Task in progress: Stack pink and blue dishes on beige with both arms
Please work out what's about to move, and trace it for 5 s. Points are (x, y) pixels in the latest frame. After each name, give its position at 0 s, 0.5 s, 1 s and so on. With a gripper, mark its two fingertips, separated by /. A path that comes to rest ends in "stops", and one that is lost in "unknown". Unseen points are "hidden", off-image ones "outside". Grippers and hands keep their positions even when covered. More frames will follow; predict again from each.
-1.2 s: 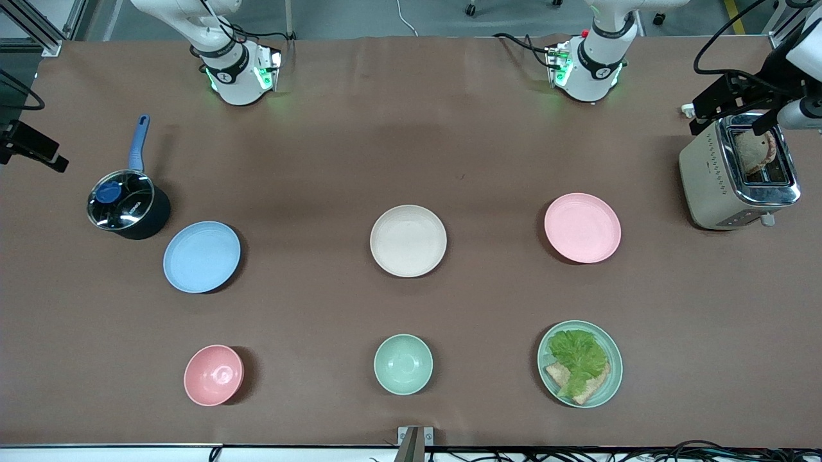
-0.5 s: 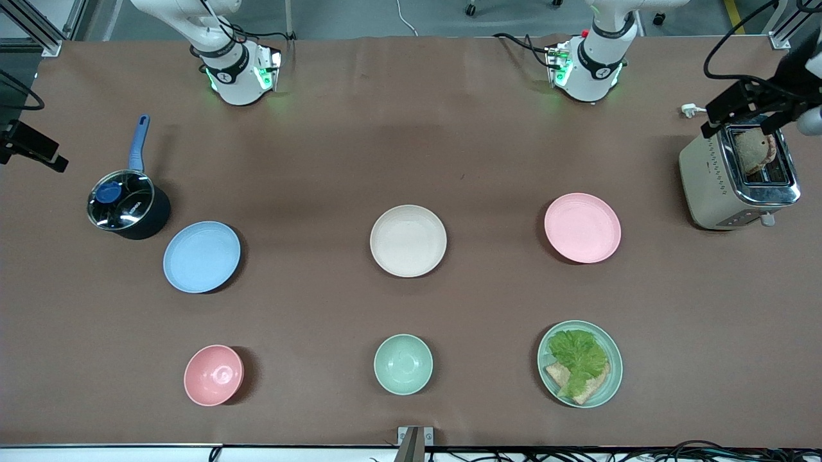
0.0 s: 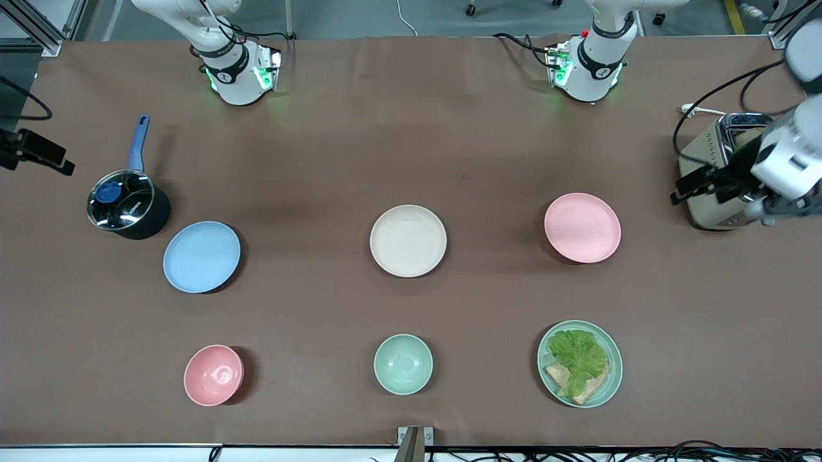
pink plate: (582, 227) (582, 227) (582, 227) (581, 228) (544, 226) (463, 219) (426, 225) (410, 235) stops
blue plate: (202, 257) (202, 257) (202, 257) (202, 257) (203, 257) (190, 260) (204, 264) (229, 267) (326, 248) (404, 224) (412, 226)
robot's left gripper: (674, 200)/(716, 200) (621, 224)/(652, 234) (606, 235)/(629, 242) (612, 237)/(617, 239) (592, 236)/(593, 236) (491, 220)/(492, 220) (448, 228)/(450, 228) (439, 234)/(452, 234) (485, 247)/(523, 247) (599, 241)/(646, 241) (703, 161)/(761, 165)
robot's right gripper: (20, 166)/(71, 171) (74, 233)/(112, 230) (131, 261)/(158, 255) (157, 258)/(179, 253) (172, 254)/(180, 252) (163, 259)/(164, 259) (134, 256)/(136, 256) (188, 254)/(190, 255) (283, 236)/(285, 236) (374, 213)/(376, 213) (381, 214)/(382, 214)

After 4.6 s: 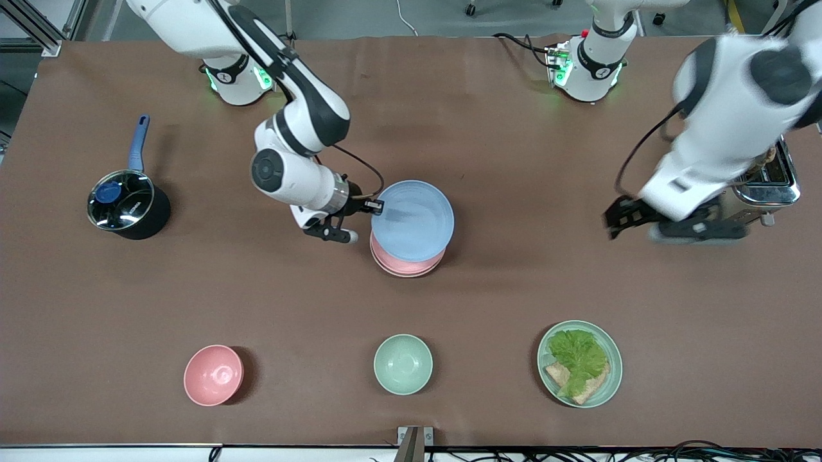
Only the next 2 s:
robot's left gripper: (612, 236)/(660, 237) (714, 154)/(773, 158) (754, 139)/(818, 140) (746, 146)/(806, 147) (749, 141)/(807, 140)
robot's right gripper: (377, 211)/(378, 211) (381, 214)/(383, 215) (367, 222)/(384, 226) (254, 249)/(290, 255) (72, 219)/(118, 231)

